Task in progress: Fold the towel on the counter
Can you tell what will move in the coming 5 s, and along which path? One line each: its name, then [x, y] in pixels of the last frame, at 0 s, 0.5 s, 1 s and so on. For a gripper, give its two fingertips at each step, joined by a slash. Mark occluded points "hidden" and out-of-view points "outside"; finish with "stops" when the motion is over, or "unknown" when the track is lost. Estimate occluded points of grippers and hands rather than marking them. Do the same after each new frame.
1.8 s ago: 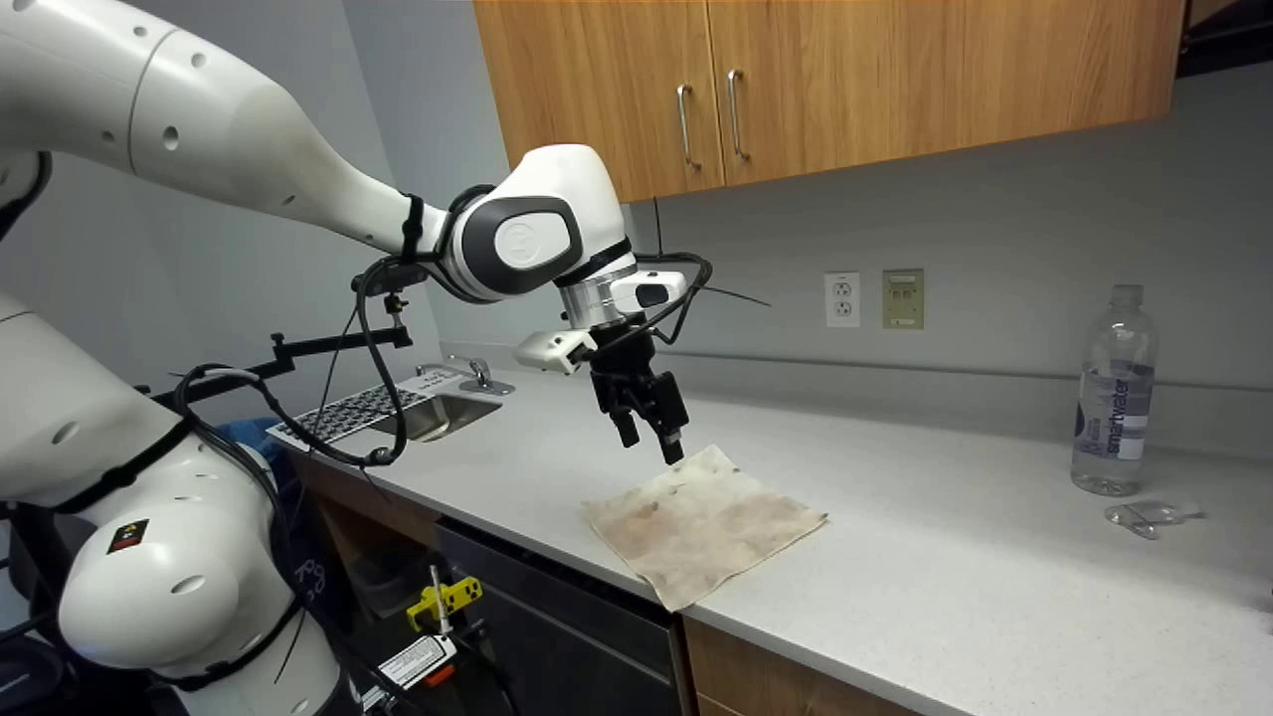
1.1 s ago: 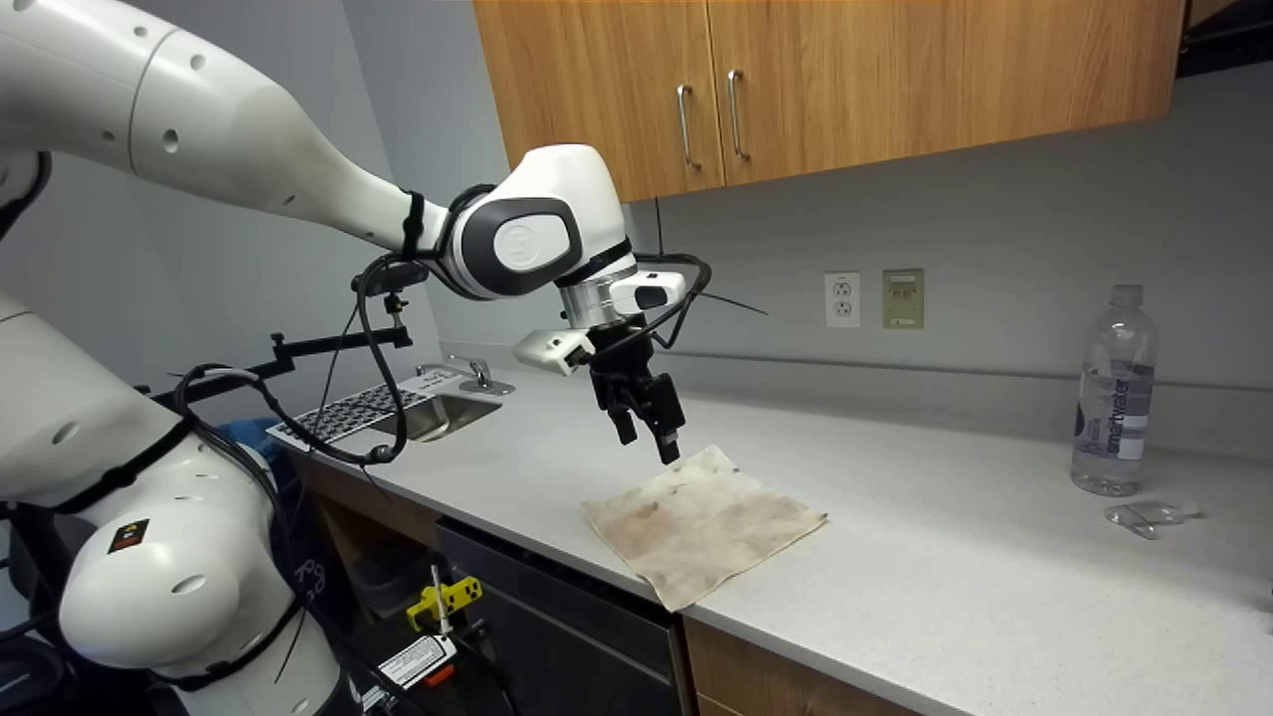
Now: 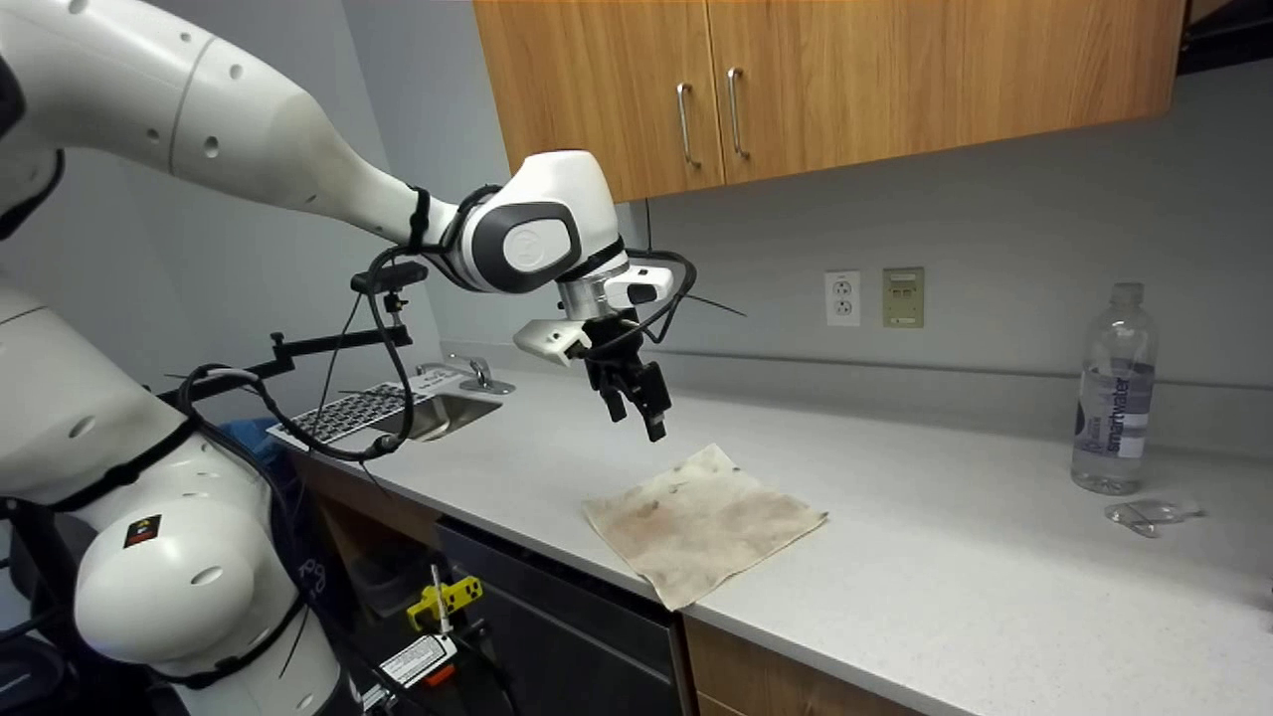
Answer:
gripper: [658, 438]/[622, 421] [651, 423]/[617, 409] [651, 423]/[617, 409] [670, 419]/[636, 405] [739, 457]/[698, 442] [780, 487]/[733, 471] [780, 486]/[733, 470] [777, 476]/[729, 462] [802, 490]/[750, 478] [824, 497]/[769, 488] [836, 509]/[779, 501]

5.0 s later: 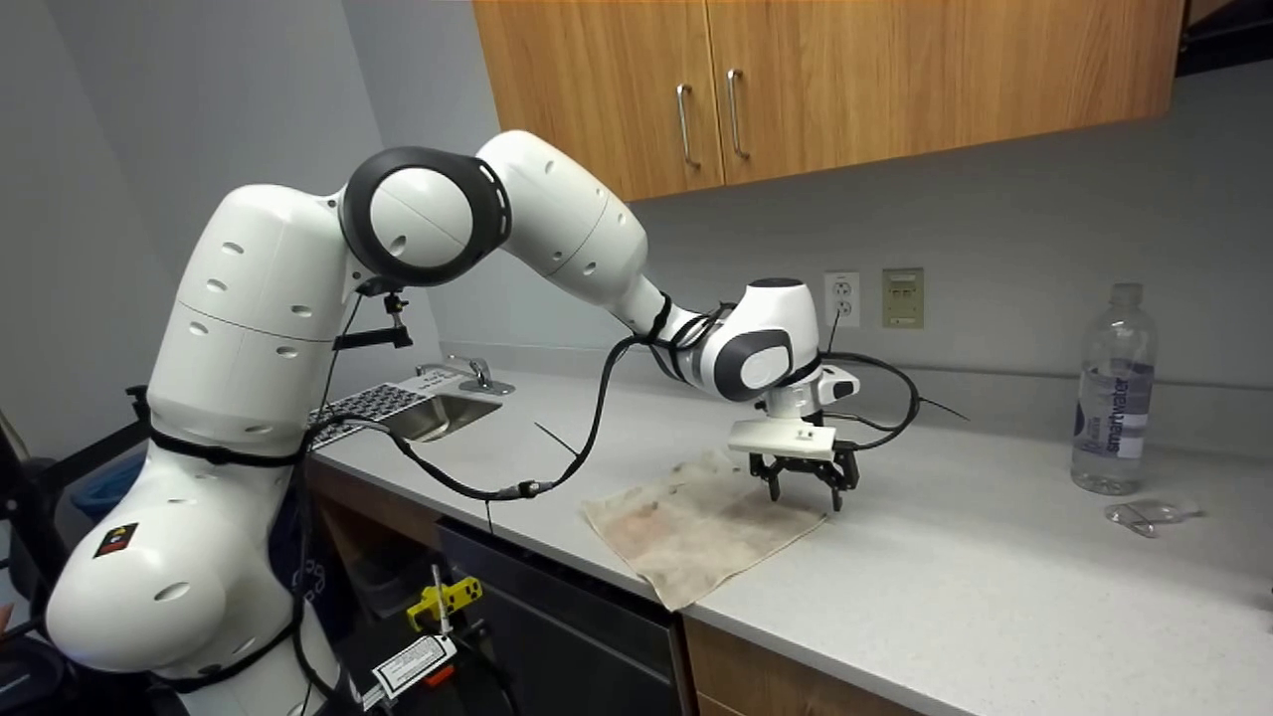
gripper: [836, 509]/[779, 501] [833, 521]/[776, 513] [826, 522]/[782, 515] [813, 516]/[802, 515] [822, 492]/[819, 492] [791, 470]/[789, 471] [738, 470]/[736, 471] [697, 489]/[695, 489] [681, 501]/[679, 501] [673, 497]/[671, 496] [675, 495]/[659, 493]

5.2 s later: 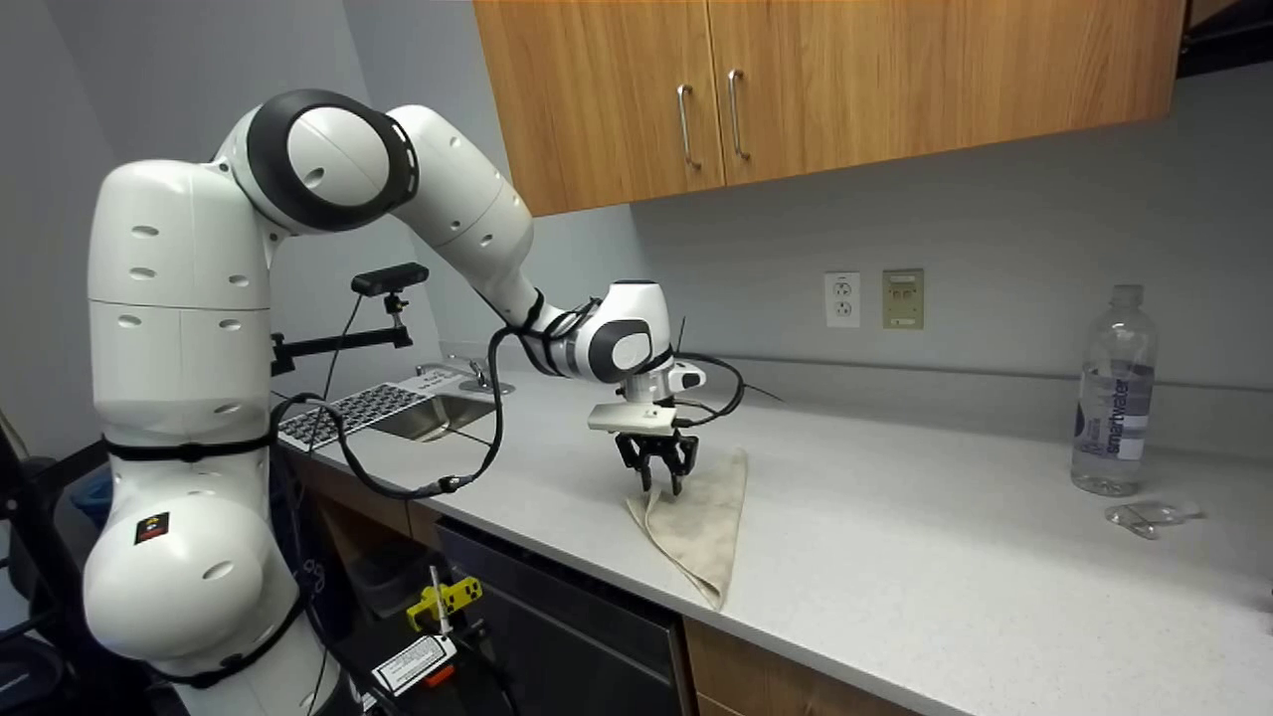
gripper: [677, 492]/[651, 489] [682, 475]/[636, 471] [700, 474]/[652, 472] [714, 493]/[662, 491] [715, 496]/[662, 494] [727, 518]/[671, 516] [745, 554]/[684, 554] [749, 565]/[685, 568] stops

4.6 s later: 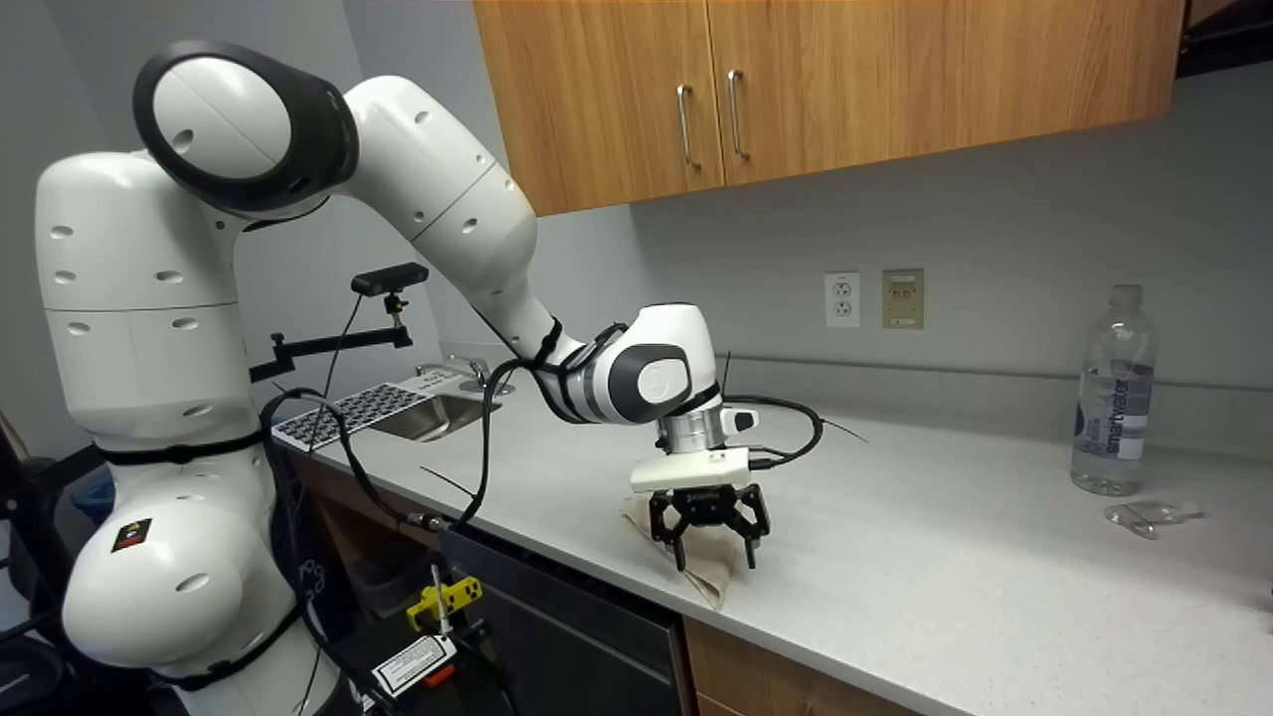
gripper: [750, 564]/[686, 568] [755, 560]/[691, 565] [755, 560]/[691, 565] [754, 562]/[690, 567] [757, 563]/[693, 569] [757, 563]/[693, 569] [781, 541]/[719, 547] [772, 560]/[709, 562] [746, 577]/[682, 574] [724, 588]/[685, 585] [707, 587]/[704, 587]

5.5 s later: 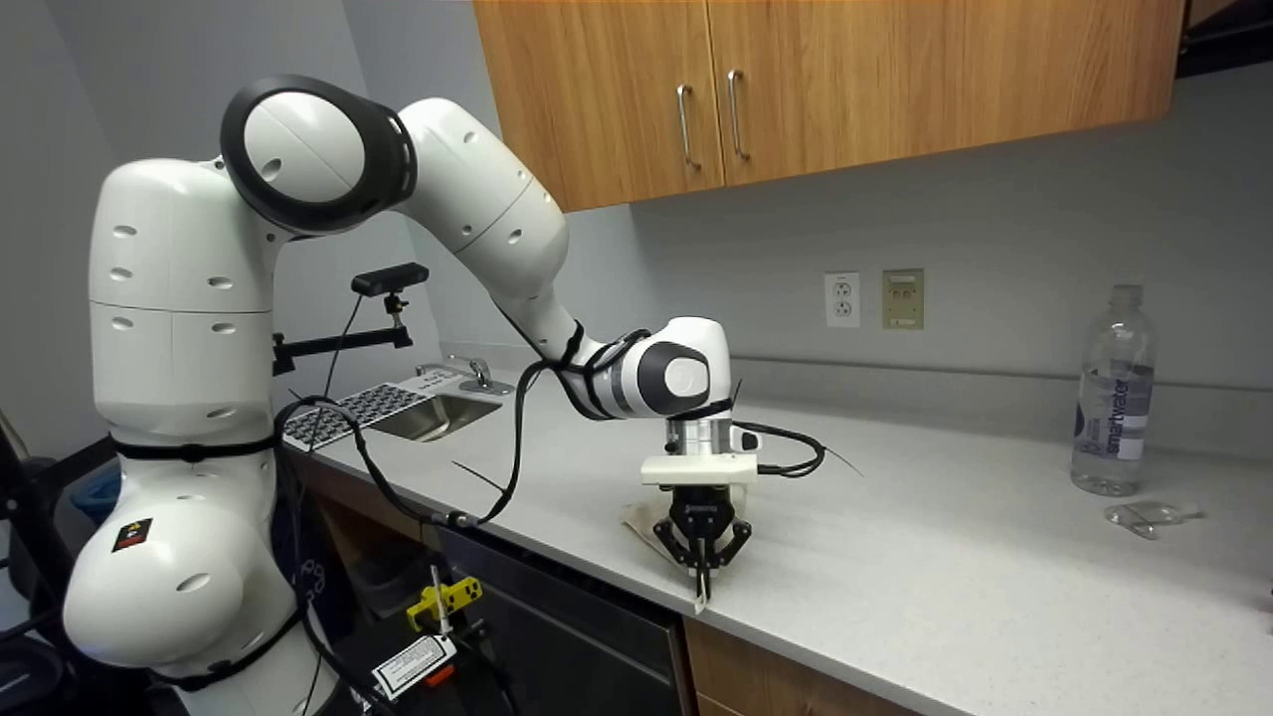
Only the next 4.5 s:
stained beige towel: [692, 527] [694, 526] [692, 509] [692, 503] [692, 502] [692, 499] stops
gripper: [708, 596]/[705, 596] [714, 592]/[711, 592] [709, 525]/[707, 525] [719, 507]/[717, 508] [725, 498]/[723, 499] [718, 475]/[716, 476] [715, 473]/[714, 473] [721, 474]/[719, 474] [728, 466]/[715, 471] [742, 454]/[704, 468]

